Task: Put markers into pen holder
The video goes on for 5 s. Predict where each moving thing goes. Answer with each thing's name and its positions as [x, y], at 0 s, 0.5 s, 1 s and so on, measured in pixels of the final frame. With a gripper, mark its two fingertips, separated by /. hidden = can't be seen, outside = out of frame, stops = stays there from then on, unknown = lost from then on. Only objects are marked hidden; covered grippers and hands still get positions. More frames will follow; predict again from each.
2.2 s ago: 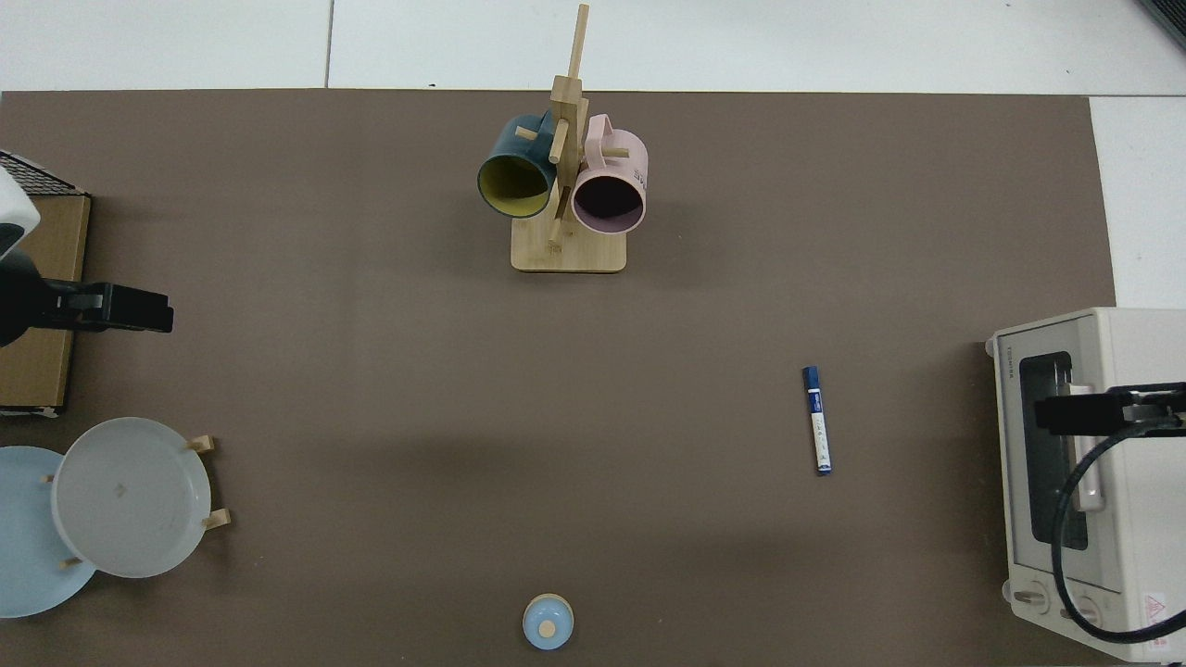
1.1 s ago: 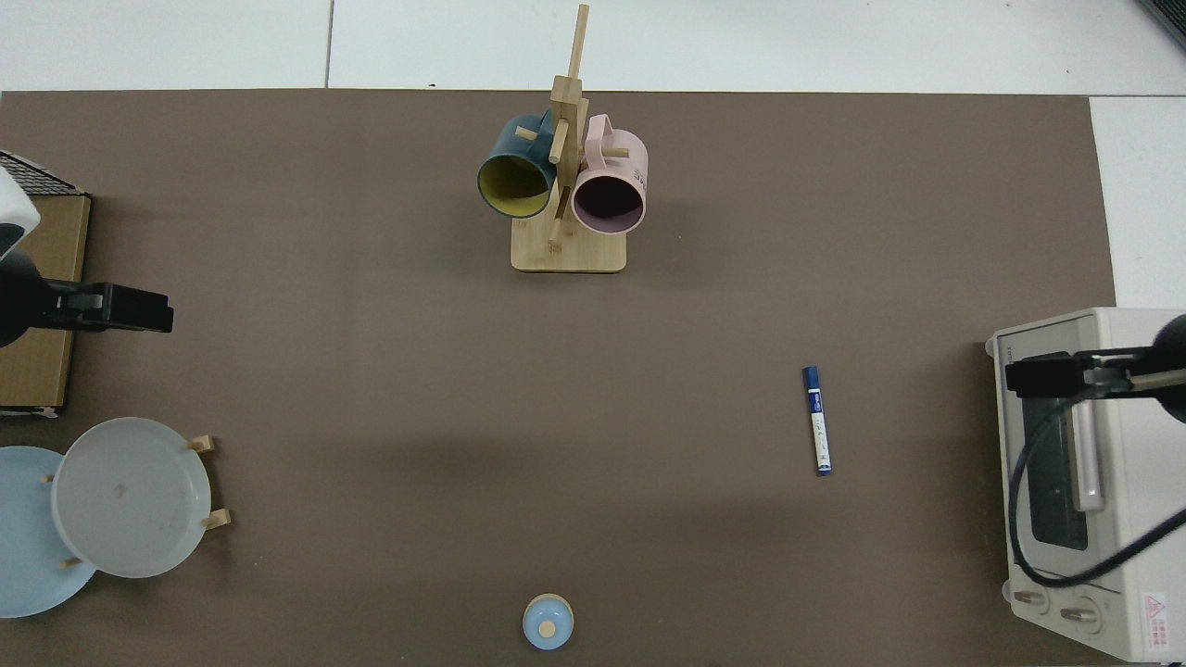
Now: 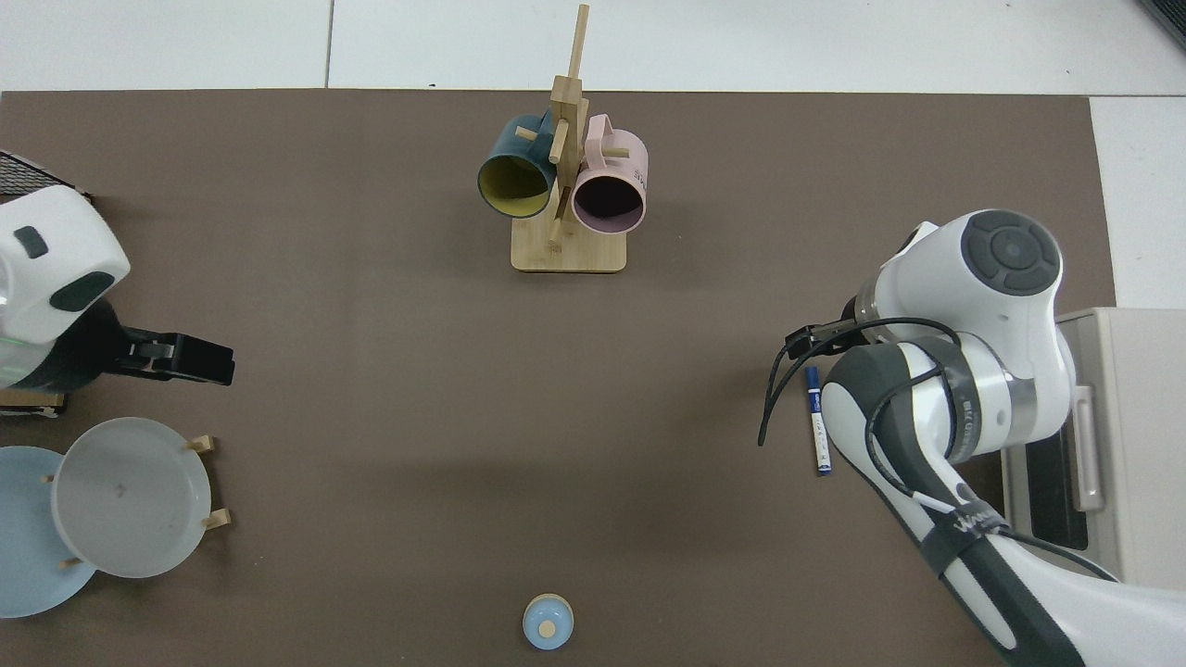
blue and white marker: [817, 419] [817, 419] [817, 419] [817, 419] [817, 419] hidden [769, 394] [631, 411] [530, 386] [464, 373] [418, 393]
robot's left gripper: [227, 374]/[130, 366] [291, 385]/[207, 362] [262, 399]/[197, 345] [262, 399]/[206, 335] [268, 395]/[220, 324] [270, 396]/[225, 324] [280, 401]/[241, 326] [315, 411]/[295, 327] [346, 441]/[343, 351] [363, 514]/[353, 419] [337, 503]/[301, 406]
robot's right gripper: [869, 343]/[801, 354] [861, 386]/[797, 393] [856, 396]/[796, 399] [837, 399]/[807, 400] [827, 399]/[817, 400] [831, 377]/[820, 376] [805, 358]/[792, 354] [654, 385]/[643, 376] [563, 378]/[555, 365] [507, 356]/[501, 341] [463, 387]/[458, 373]

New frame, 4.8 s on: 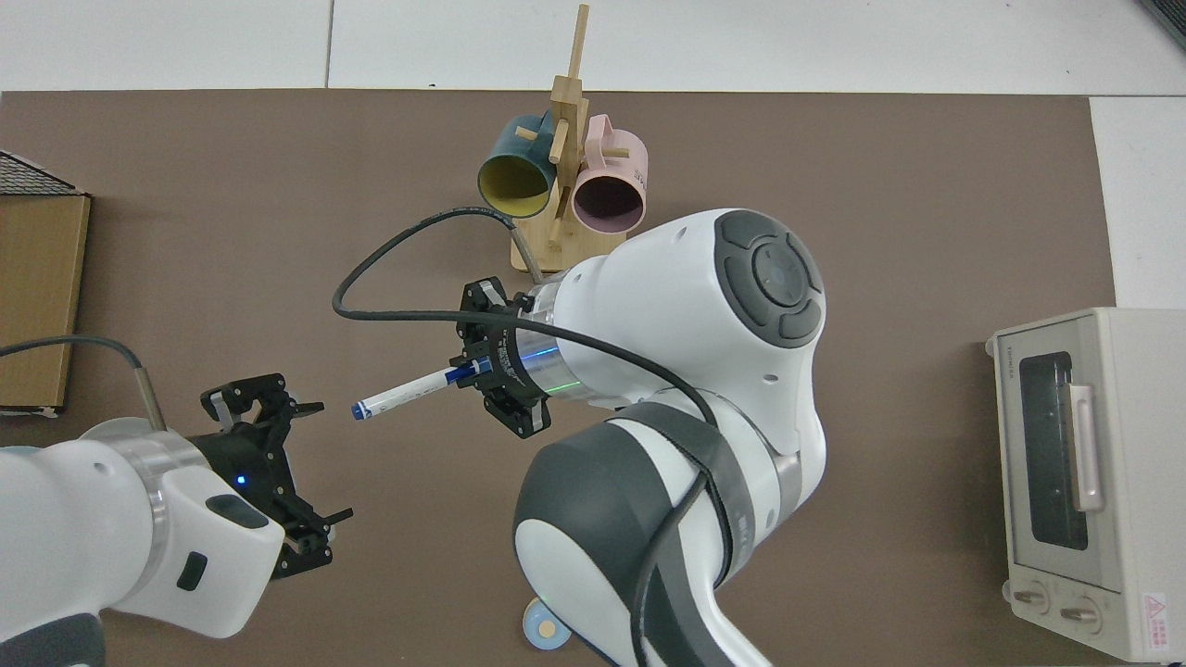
blue and white marker: [421, 387] [408, 402] [398, 408] [399, 408] [401, 411] [396, 415] [376, 419] [179, 382] [10, 341] hidden hidden
robot's left gripper: [345, 511]/[317, 414] [348, 501]/[307, 407] [376, 501]/[331, 415] [374, 471]/[346, 420] [364, 441]/[356, 424] [365, 442]/[357, 424] [325, 453]/[317, 436] [122, 420]/[113, 403] outside outside outside
robot's right gripper: [465, 380]/[459, 365] [453, 397]/[447, 382] [444, 400]/[439, 385] [446, 401]/[440, 386] [445, 405]/[440, 390] [447, 407]/[439, 385] [479, 435]/[445, 350] [642, 399]/[575, 336] [901, 342]/[811, 318] [1000, 315]/[901, 325] [1038, 311]/[939, 317]

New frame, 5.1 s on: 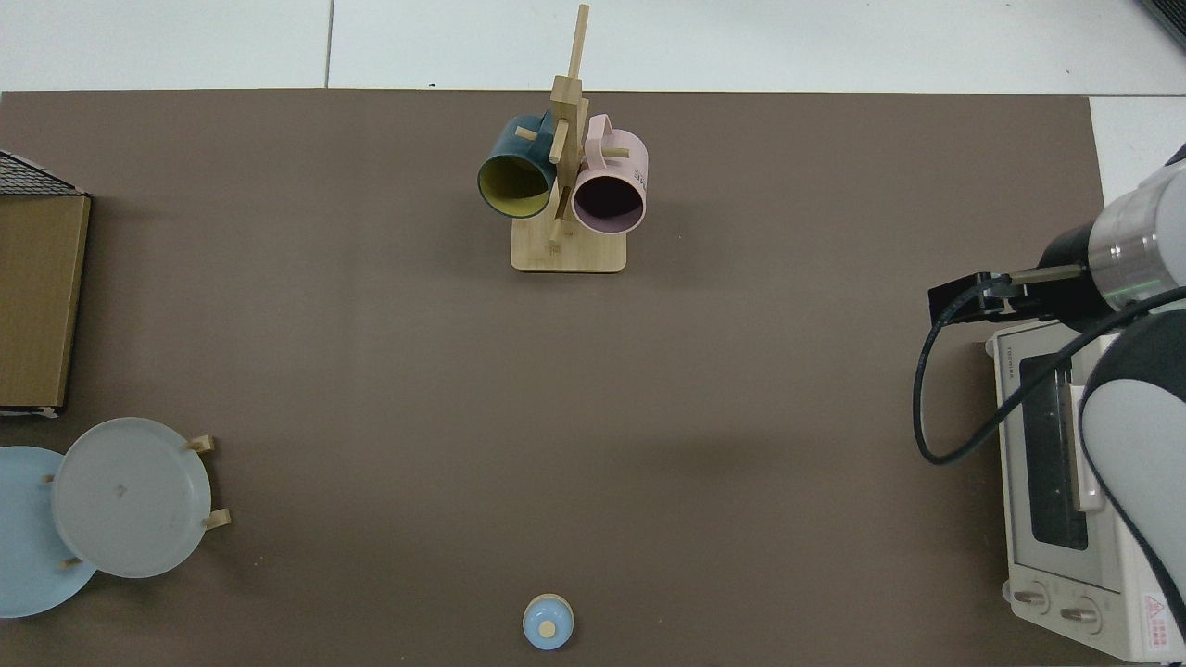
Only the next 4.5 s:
robot's left gripper: outside outside outside [17, 379]/outside [165, 364]/[72, 333] [210, 346]/[114, 345] [199, 318]/[98, 317] [215, 334]/[111, 334] stops

